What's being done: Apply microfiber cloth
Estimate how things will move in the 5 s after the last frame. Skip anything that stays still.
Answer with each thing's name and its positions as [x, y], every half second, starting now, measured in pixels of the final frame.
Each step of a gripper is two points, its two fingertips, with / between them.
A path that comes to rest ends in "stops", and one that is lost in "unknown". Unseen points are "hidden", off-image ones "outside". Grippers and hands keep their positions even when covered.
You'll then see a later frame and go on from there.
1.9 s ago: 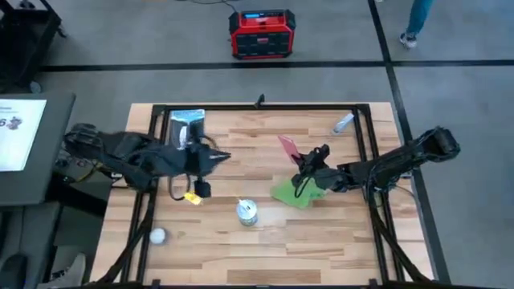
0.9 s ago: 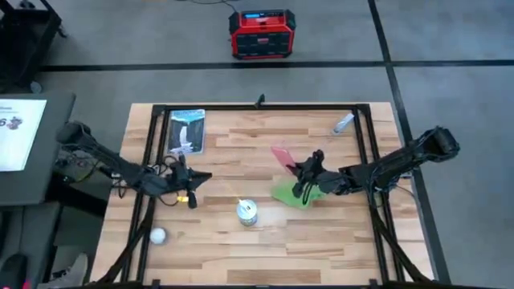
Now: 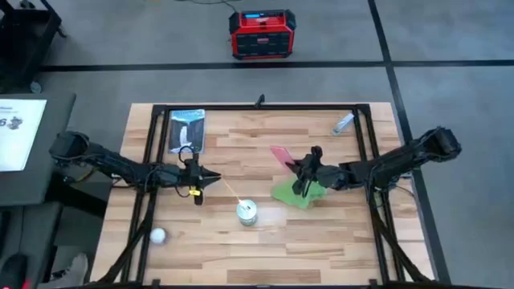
pink smartphone: [284, 160] [284, 151] [284, 149] [286, 143] [290, 135] [293, 130] [294, 129] [294, 130] [292, 132] [296, 131] [301, 129]
green microfiber cloth: [299, 190] [299, 190] [299, 190] [299, 190] [299, 190] [299, 190] [300, 190] [302, 191] [309, 192] [305, 184] [299, 174]
left gripper: [222, 177]/[222, 174] [219, 162]/[218, 156] [228, 156]/[223, 147] [243, 166]/[241, 157] [260, 179]/[263, 171] [273, 188]/[278, 179] [279, 191]/[283, 182] [281, 197]/[285, 189] [290, 199]/[292, 193] [291, 183]/[292, 179] [288, 164]/[290, 160]
right gripper: [285, 163]/[292, 160] [285, 155]/[292, 152] [285, 153]/[292, 150] [288, 147]/[294, 144] [291, 139]/[297, 137] [293, 134]/[299, 132] [294, 133]/[300, 131] [295, 134]/[300, 132] [294, 137]/[300, 135] [298, 138]/[303, 135] [304, 137]/[308, 134]

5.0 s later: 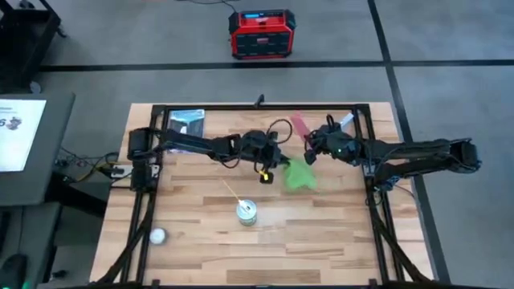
pink smartphone: [301, 129] [295, 134] [289, 139] [288, 130] [287, 140] [281, 131] [284, 144] [285, 142] [286, 140] [288, 136] [286, 130]
green microfiber cloth: [299, 174] [289, 159] [279, 144] [281, 154] [280, 145] [281, 157] [282, 156] [280, 154] [279, 153] [268, 150] [243, 161]
left gripper: [288, 164]/[290, 160] [283, 149]/[284, 144] [277, 133]/[278, 129] [277, 143]/[278, 140] [276, 126]/[277, 123] [278, 145]/[279, 141] [279, 137]/[279, 133] [276, 138]/[276, 134] [273, 138]/[273, 134] [258, 138]/[259, 134] [234, 149]/[235, 145]
right gripper: [304, 137]/[308, 134] [297, 141]/[301, 137] [291, 144]/[295, 140] [290, 135]/[295, 133] [289, 145]/[293, 142] [282, 137]/[288, 135] [287, 149]/[292, 146] [288, 147]/[293, 144] [288, 145]/[294, 143] [290, 140]/[296, 137] [287, 134]/[294, 132]

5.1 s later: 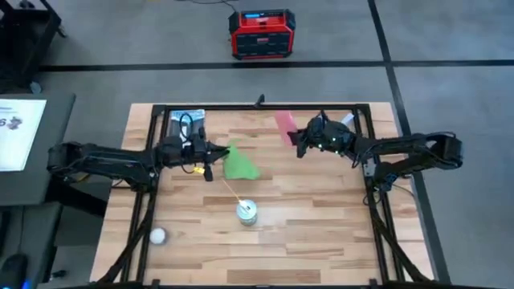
pink smartphone: [286, 128] [283, 157] [283, 177] [287, 184] [291, 187] stops
green microfiber cloth: [239, 164] [237, 169] [237, 173] stops
left gripper: [230, 152]/[230, 147] [224, 162]/[223, 158] [220, 171]/[219, 168] [220, 178]/[219, 173] [220, 180]/[219, 175] [221, 180]/[220, 174] [217, 179]/[216, 174] [211, 178]/[211, 172] [204, 176]/[205, 170] [195, 169]/[195, 167] [195, 169]/[195, 166]
right gripper: [287, 133]/[293, 131] [284, 160]/[290, 158] [284, 180]/[290, 177] [288, 187]/[294, 182] [294, 191]/[300, 184] [302, 189]/[307, 180] [306, 181]/[309, 174] [308, 169]/[310, 163] [310, 156]/[311, 153] [322, 160]/[322, 157] [323, 174]/[323, 172]

